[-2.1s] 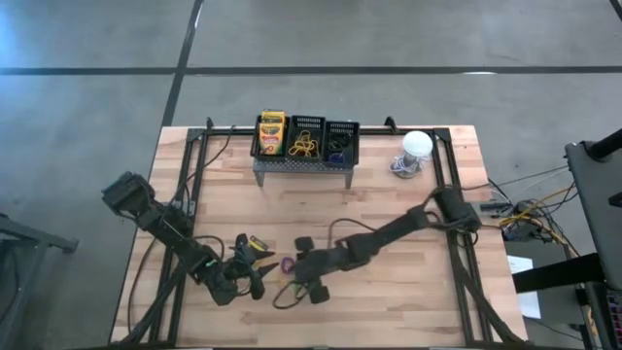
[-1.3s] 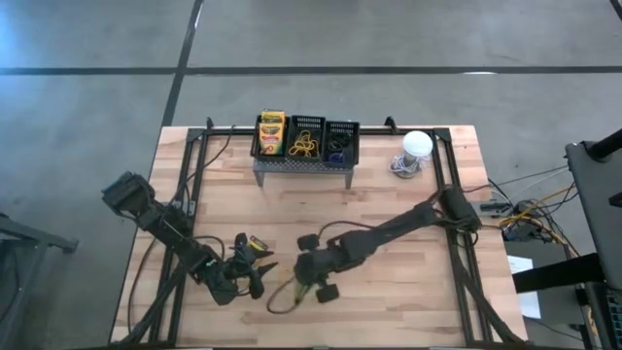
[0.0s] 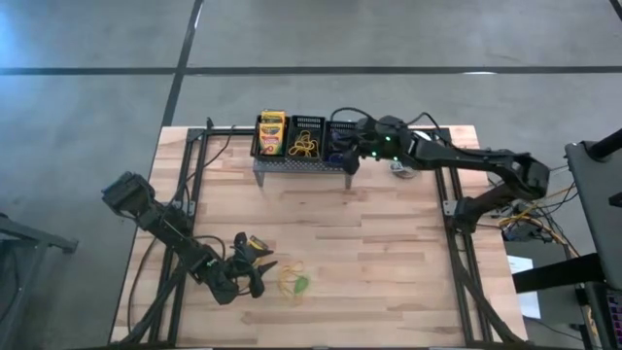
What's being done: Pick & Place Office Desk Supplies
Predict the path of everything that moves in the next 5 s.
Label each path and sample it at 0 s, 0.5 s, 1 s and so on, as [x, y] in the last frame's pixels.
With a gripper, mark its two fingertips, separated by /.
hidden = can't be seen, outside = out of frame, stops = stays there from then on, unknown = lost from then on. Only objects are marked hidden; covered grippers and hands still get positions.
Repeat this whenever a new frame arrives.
yellow crayon box: [250, 253] [250, 253] [250, 253] [253, 253] [267, 256] [273, 258] [281, 261] [290, 261] [293, 249] stops
robot's left gripper: [274, 252]/[277, 262] [274, 252]/[277, 262] [273, 255]/[277, 265] [234, 249]/[238, 254] [264, 262]/[264, 262] [261, 258]/[261, 259] [265, 265]/[265, 265] [279, 262]/[279, 262] [283, 244]/[283, 244] stops
robot's right gripper: [332, 143]/[334, 142] [330, 143]/[335, 136] [328, 227]/[329, 217] [328, 269]/[328, 260] [323, 270]/[323, 262] [316, 265]/[316, 255] [302, 265]/[301, 251] [303, 259]/[303, 246] [300, 249]/[300, 236] [297, 243]/[297, 230] [295, 244]/[296, 233]

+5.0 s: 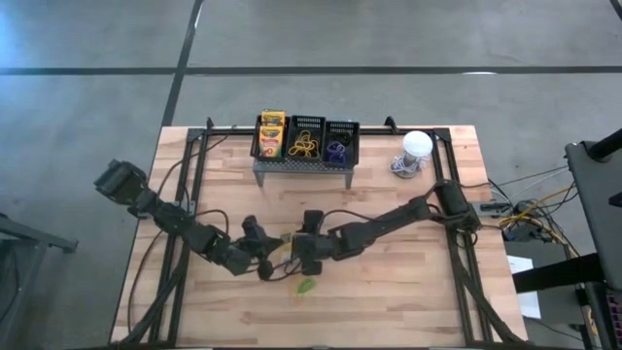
yellow crayon box: [290, 249] [286, 251] [286, 250] [287, 252] [288, 258] [293, 259] [294, 263] [294, 266] [292, 266] [288, 256] [290, 256]
robot's left gripper: [283, 241]/[284, 243] [279, 240]/[281, 248] [283, 220]/[286, 231] [283, 224]/[285, 231] [285, 240]/[285, 243] [291, 244]/[291, 244] [293, 254]/[293, 254] [295, 256]/[295, 256] [299, 253]/[299, 253] [275, 257]/[275, 263] [278, 256]/[278, 262]
robot's right gripper: [295, 244]/[296, 233] [298, 245]/[298, 234] [323, 267]/[324, 258] [325, 259]/[327, 250] [325, 259]/[327, 250] [325, 259]/[327, 250] [309, 268]/[312, 255] [300, 269]/[301, 255] [299, 259]/[299, 257] stops

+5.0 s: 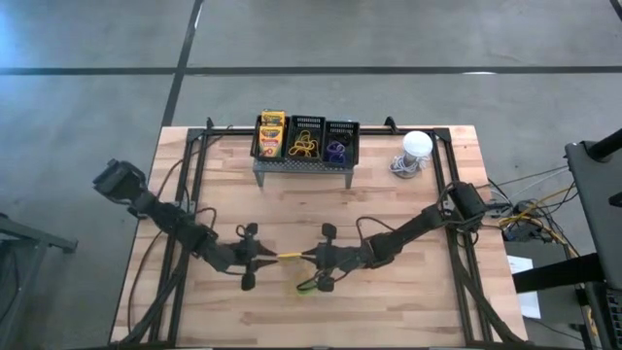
yellow crayon box: [290, 256] [296, 258] [296, 254] [295, 254] [295, 256] [296, 259] [297, 254] [280, 186] [274, 139] [274, 134] [272, 139]
robot's left gripper: [278, 256]/[278, 262] [290, 269]/[290, 271] [292, 262]/[292, 264] [279, 240]/[280, 245] [289, 246]/[286, 264] [296, 256]/[292, 271] [295, 259]/[295, 262] [277, 194]/[278, 197] [268, 135]/[269, 138] stops
robot's right gripper: [300, 256]/[301, 255] [299, 250]/[299, 248] [296, 244]/[298, 235] [296, 246]/[298, 235] [295, 249]/[297, 237] [295, 249]/[297, 238] [315, 238]/[318, 227] [334, 247]/[339, 237] stops

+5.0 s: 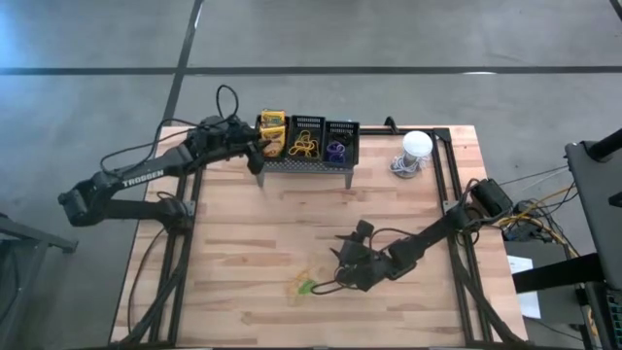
green hair tie: [307, 287] [307, 287] [307, 287] [307, 287] [308, 287] [309, 288] [311, 289] [310, 289] hidden hidden [312, 247]
robot's left gripper: [267, 135]/[271, 142] [267, 126]/[271, 133] [271, 172]/[274, 180] [278, 259]/[279, 267] [288, 260]/[289, 267] stops
robot's right gripper: [331, 248]/[335, 237] [331, 248]/[335, 237] [330, 250]/[335, 239] [311, 292]/[308, 279] [311, 295]/[308, 284] [310, 294]/[308, 289] [312, 294]/[312, 294] [312, 287]/[311, 285] [315, 296]/[310, 288] [317, 289]/[316, 289] [308, 225]/[308, 224]

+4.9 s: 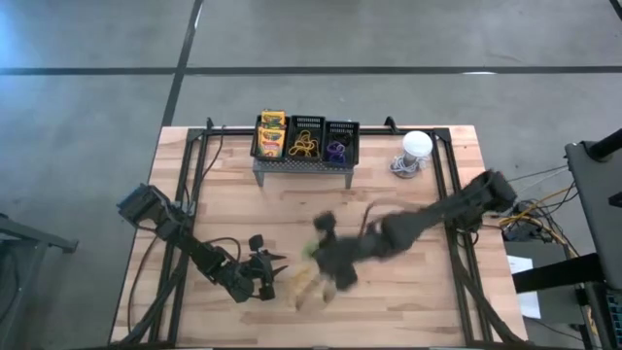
green hair tie: [312, 247] hidden hidden [340, 137] stops
yellow rubber band: [303, 278] [303, 278] [303, 278] [303, 278] [303, 278] hidden [307, 265] [311, 268] stops
yellow rubber band: [297, 289] [297, 289] [297, 289] [297, 289] [297, 289] hidden [309, 263] hidden hidden hidden hidden
yellow rubber band: [307, 290] [307, 290] [307, 290] [307, 290] [307, 290] hidden [310, 264] hidden hidden hidden hidden
robot's right gripper: [310, 254]/[310, 253] [329, 145]/[330, 143] [325, 146]/[330, 137] [323, 252]/[323, 243] [303, 279]/[302, 268] [303, 279]/[303, 278] [303, 260]/[303, 260] [315, 239]/[315, 239] [355, 233]/[356, 232] [340, 270]/[339, 259] [343, 262]/[343, 254]

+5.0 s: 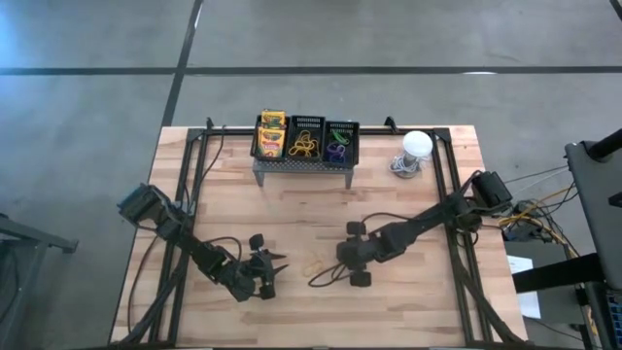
yellow rubber band: [312, 268] [312, 268] [312, 268] [312, 268] [312, 268] hidden hidden hidden [302, 146] [299, 151] [298, 153]
robot's right gripper: [343, 262]/[343, 254] [339, 260]/[339, 259] [347, 224]/[347, 224] [338, 245]/[338, 245] [341, 237]/[343, 229] [312, 279]/[311, 267] [312, 274]/[312, 273] [304, 257]/[304, 256] [306, 155]/[306, 155] [305, 140]/[308, 134] [323, 220]/[324, 212]

